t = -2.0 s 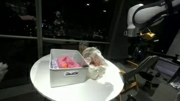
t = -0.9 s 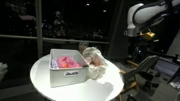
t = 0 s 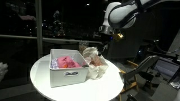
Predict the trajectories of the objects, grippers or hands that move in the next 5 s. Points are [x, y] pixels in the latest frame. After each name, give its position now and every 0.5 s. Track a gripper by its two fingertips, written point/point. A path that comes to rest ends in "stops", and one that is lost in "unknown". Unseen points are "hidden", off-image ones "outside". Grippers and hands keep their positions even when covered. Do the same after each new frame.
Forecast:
pink cloth: [68, 63] [68, 63] [68, 63] [68, 63] [68, 63] [68, 63] [68, 63] [76, 56] [84, 48] [92, 42] [93, 47]
gripper: [104, 52]/[100, 56] [84, 47]/[79, 51] [73, 49]/[68, 53] [73, 49]/[67, 53] [74, 54]/[67, 56] [72, 60]/[65, 63] [71, 63]/[67, 64] [75, 59]/[74, 59] [86, 39]/[86, 39] [104, 26]/[103, 27] [103, 33]/[102, 33]

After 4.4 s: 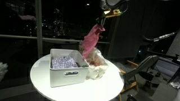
pink cloth: [91, 41] [92, 46] [93, 52] [94, 58] [95, 61] stops
gripper: [101, 28]/[100, 28] [105, 30]/[104, 30] [100, 39]/[99, 39] [101, 50]/[100, 50] [97, 57]/[97, 58] [98, 58]/[94, 60] [92, 49]/[86, 52] [76, 50]/[69, 53] [69, 56]/[61, 60] [68, 62]/[62, 66] [69, 64]/[65, 67]

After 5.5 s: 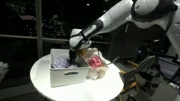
purple checked cloth: [65, 65] [70, 60] [75, 55] [82, 53] [89, 51] [96, 49] [94, 53] [94, 56] [93, 58] [93, 60] [93, 61]
gripper: [71, 66]/[70, 66] [77, 60]/[77, 60] [82, 43]/[82, 43] [95, 26]/[94, 26] [107, 20]/[106, 20] [101, 30]/[101, 31] [98, 39]/[98, 40] [96, 49]/[96, 49] [86, 52]/[86, 52] [93, 54]/[93, 54] [96, 59]/[95, 59]

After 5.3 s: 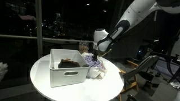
gripper: [96, 61]/[96, 61] [98, 65]/[97, 66] [102, 54]/[98, 57] [92, 44]/[85, 48] [82, 45]/[75, 48] [81, 51]/[74, 53] [79, 61]/[72, 63] [79, 65]/[71, 67] [76, 66]/[72, 67] [74, 65]/[73, 65] [74, 63]/[74, 63]

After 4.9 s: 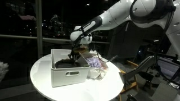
black bowl: [65, 66] [70, 61] [73, 54] [84, 54] [91, 57] [95, 61] [92, 59] stops
gripper: [74, 64]/[73, 64] [79, 59]/[78, 59] [82, 51]/[82, 52] [92, 50]/[92, 50] [102, 53]/[101, 53] [104, 58]/[104, 58] [100, 59]/[99, 59] [101, 61]/[98, 62] [104, 53]/[98, 56] [91, 46]/[84, 50] [79, 51]/[71, 54]

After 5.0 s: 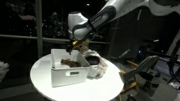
brown plush toy: [71, 63] [71, 63] [71, 63] [71, 63] [73, 62] [75, 54] [82, 46] [91, 50] [93, 58] [94, 59] [94, 60]
gripper: [79, 51]/[71, 54] [76, 57]/[69, 60] [76, 62]/[70, 65] [76, 64]/[73, 65] [77, 64]/[76, 64] [76, 53]/[75, 53] [87, 45]/[86, 45] [95, 50]/[95, 50] [96, 59]/[95, 59] [98, 63]/[98, 64] [100, 59]/[96, 61]

